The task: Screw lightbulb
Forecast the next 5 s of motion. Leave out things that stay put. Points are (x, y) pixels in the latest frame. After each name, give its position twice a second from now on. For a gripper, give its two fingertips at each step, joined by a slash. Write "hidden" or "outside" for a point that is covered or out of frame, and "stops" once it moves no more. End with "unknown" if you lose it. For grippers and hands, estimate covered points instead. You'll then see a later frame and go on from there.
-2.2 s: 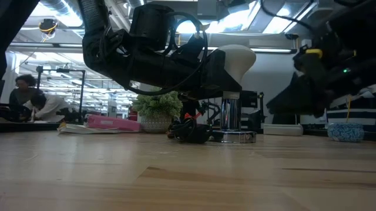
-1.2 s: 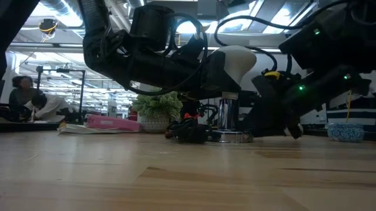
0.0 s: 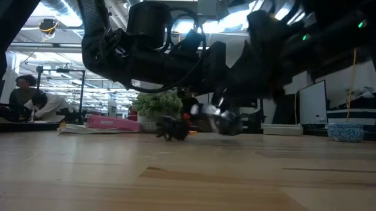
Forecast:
white lightbulb: (234, 63) (237, 63) (231, 64) (230, 65) (229, 46) (213, 46) (180, 78) (165, 103) (163, 112) stops
chrome lamp socket base: (219, 113) (225, 119) (236, 119) (236, 124) stops
bundled black power cord: (173, 129) (176, 130) (188, 131) stops
robot's left gripper: (232, 84)/(240, 80) (235, 86)/(242, 82) (237, 89)/(245, 84) (238, 90)/(245, 86) (239, 67)/(246, 61) (212, 62)/(218, 55) (156, 101)/(162, 99) (146, 124)/(152, 124) (145, 126)/(151, 127) (144, 126)/(152, 127) (140, 106)/(146, 102)
robot's right gripper: (215, 87)/(221, 96) (245, 50)/(252, 57) (229, 54)/(234, 61) (236, 46)/(239, 55) (251, 40)/(253, 49) (252, 43)/(254, 52) (254, 45)/(254, 54) (254, 45)/(254, 54) (254, 45)/(254, 54) (254, 45)/(254, 54) (258, 36)/(255, 49)

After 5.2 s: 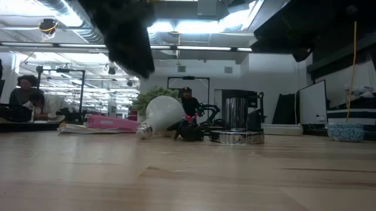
white lightbulb: (162, 115) (153, 117) (129, 115) (96, 115) (69, 115) (51, 113) (63, 111) (118, 110) (170, 114) (190, 118) (193, 119)
robot's left gripper: (146, 79)/(151, 74) (117, 20)/(111, 10) (96, 10)/outside (96, 16)/(95, 12) (86, 39)/(86, 38) (84, 81)/(84, 81) (81, 99)/(81, 99) (81, 99)/(81, 99) (85, 71)/(84, 71) (98, 55)/(98, 55) (99, 55)/(99, 55)
robot's right gripper: (255, 37)/(253, 49) (236, 46)/(236, 46) outside/(269, 1) (290, 7)/(288, 11) (297, 38)/(295, 41) (306, 100)/(305, 102) (311, 112)/(309, 113) (312, 113)/(311, 114) (309, 85)/(307, 88) (308, 61)/(307, 65) (296, 52)/(295, 56)

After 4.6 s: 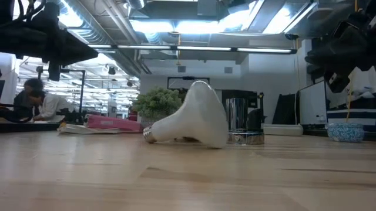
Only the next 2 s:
white lightbulb: (193, 119) (193, 119) (193, 119) (189, 117) (180, 114)
robot's right gripper: (308, 59)/(306, 63) (295, 51)/(294, 54) stops

